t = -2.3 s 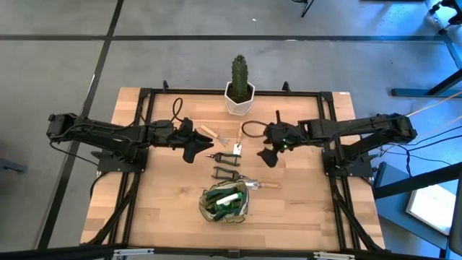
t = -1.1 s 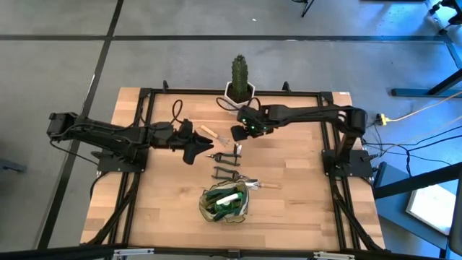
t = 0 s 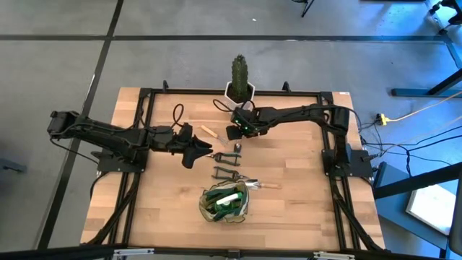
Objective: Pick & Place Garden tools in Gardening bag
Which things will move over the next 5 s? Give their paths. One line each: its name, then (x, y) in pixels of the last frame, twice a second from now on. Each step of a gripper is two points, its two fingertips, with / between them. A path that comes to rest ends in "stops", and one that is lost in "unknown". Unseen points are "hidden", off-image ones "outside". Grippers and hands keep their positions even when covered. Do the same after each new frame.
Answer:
narrow wooden-handled trowel: (239, 139) (239, 139) (239, 139) (239, 140) (239, 144) (235, 142) (230, 130) (228, 136) (230, 164) (237, 183) (241, 196)
robot's left gripper: (213, 147)/(213, 152) (213, 147)/(213, 152) (212, 149)/(213, 153) (212, 149)/(213, 154) (212, 149)/(213, 154) (212, 149)/(213, 153) (213, 153)/(212, 158) (212, 150)/(210, 155) (208, 157)/(204, 161) (212, 181)/(211, 187) (223, 203)/(224, 211)
robot's right gripper: (236, 136)/(244, 135) (235, 134)/(244, 134) (235, 137)/(243, 136) (238, 137)/(241, 137) (238, 141)/(241, 140) (229, 141)/(231, 140) (223, 127)/(225, 126) (220, 129)/(221, 127) (221, 161)/(222, 158) (232, 179)/(233, 175) (238, 195)/(240, 191)

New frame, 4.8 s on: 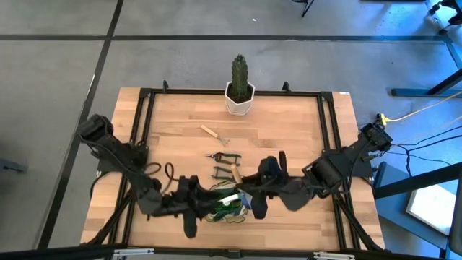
narrow wooden-handled trowel: (241, 188) (242, 207) (243, 209) (241, 207) (243, 204) (237, 209) (231, 214) (225, 218) (228, 218) (234, 217) (239, 213)
robot's left gripper: (222, 197)/(223, 204) (221, 206)/(223, 213) (231, 203)/(233, 208) (238, 195)/(241, 202) (240, 189)/(243, 196) (244, 191)/(245, 194) (241, 191)/(243, 195) (235, 212)/(235, 216) (240, 216)/(240, 220) (243, 218)/(242, 222) (250, 213)/(249, 217)
robot's right gripper: (237, 185)/(239, 182) (238, 207)/(240, 203) (238, 207)/(240, 203) (237, 203)/(239, 199) (236, 201)/(239, 198) (237, 201)/(239, 197) (238, 210)/(241, 202) (251, 235)/(253, 223) (266, 248)/(266, 233) (263, 246)/(264, 232) (259, 242)/(260, 229)

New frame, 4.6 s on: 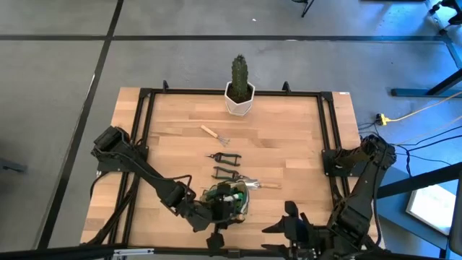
narrow wooden-handled trowel: (235, 217) (239, 212) (241, 207) (239, 204) (237, 203) (234, 201) (232, 201) stops
robot's left gripper: (244, 216)/(244, 220) (251, 212)/(250, 216) (252, 203)/(251, 207) (249, 202)/(248, 206) (246, 201)/(246, 205) (240, 197)/(240, 201) (237, 198)/(238, 202) (235, 199)/(236, 203) stops
robot's right gripper: (261, 245)/(262, 231) (259, 242)/(260, 229) (257, 238)/(258, 225) (254, 235)/(256, 222) (254, 234)/(255, 221) (252, 232)/(254, 219) (250, 237)/(251, 225) (238, 224)/(243, 214) (236, 219)/(242, 210) (231, 214)/(238, 206) (230, 210)/(238, 202)

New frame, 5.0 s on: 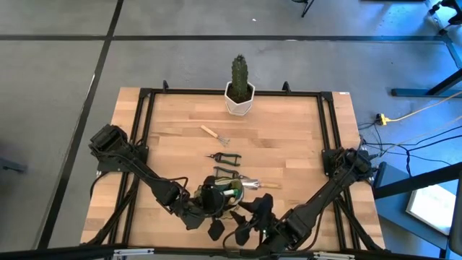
robot's left gripper: (236, 202)/(236, 205) (236, 203)/(236, 206) (236, 203)/(236, 206) (234, 202)/(235, 207) (225, 203)/(226, 207) (223, 207)/(224, 213) (213, 197)/(214, 200) (205, 195)/(205, 195) (205, 195)/(205, 195) (204, 197)/(204, 197) (203, 199)/(203, 199)
robot's right gripper: (230, 210)/(238, 202) (226, 204)/(235, 196) (228, 202)/(232, 199) (228, 202)/(231, 200) (225, 203)/(227, 201) (228, 203)/(231, 201) (230, 202)/(232, 200) (238, 200)/(240, 199) (230, 199)/(232, 197) (227, 204)/(229, 202) (231, 198)/(233, 197)

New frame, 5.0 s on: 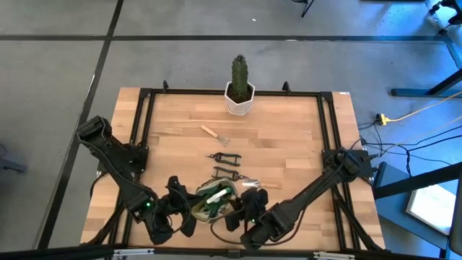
robot's left gripper: (203, 199)/(203, 199) (202, 200)/(202, 201) (202, 200)/(202, 201) (202, 200)/(202, 200) (202, 200)/(202, 200) (203, 199)/(203, 199) (201, 192)/(201, 192) (204, 176)/(204, 176) (212, 162)/(212, 162) (219, 149)/(220, 149) (230, 142)/(230, 142)
robot's right gripper: (231, 198)/(233, 197) (235, 192)/(238, 191) (241, 190)/(244, 190) (239, 192)/(241, 190) (232, 198)/(238, 195) (222, 205)/(233, 197) (221, 234)/(226, 218) (234, 244)/(235, 225) (253, 225)/(254, 207) (268, 212)/(265, 197) (284, 190)/(277, 180)

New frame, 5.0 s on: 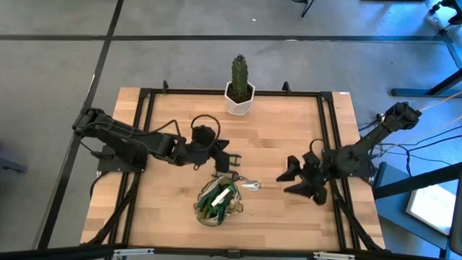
robot's left gripper: (230, 142)/(230, 142) (243, 140)/(243, 140) (236, 134)/(236, 134) (230, 128)/(230, 128) (223, 125)/(223, 126) (215, 124)/(215, 124) (208, 129)/(208, 129) (208, 131)/(208, 131) (216, 130)/(215, 132) (213, 129)/(211, 135) (212, 133)/(210, 139)
robot's right gripper: (284, 190)/(277, 180) (288, 164)/(280, 157) (277, 142)/(272, 137) (271, 128)/(269, 125) (262, 126)/(261, 123) (244, 129)/(245, 123) (245, 127)/(246, 121) (245, 123)/(246, 117) stops

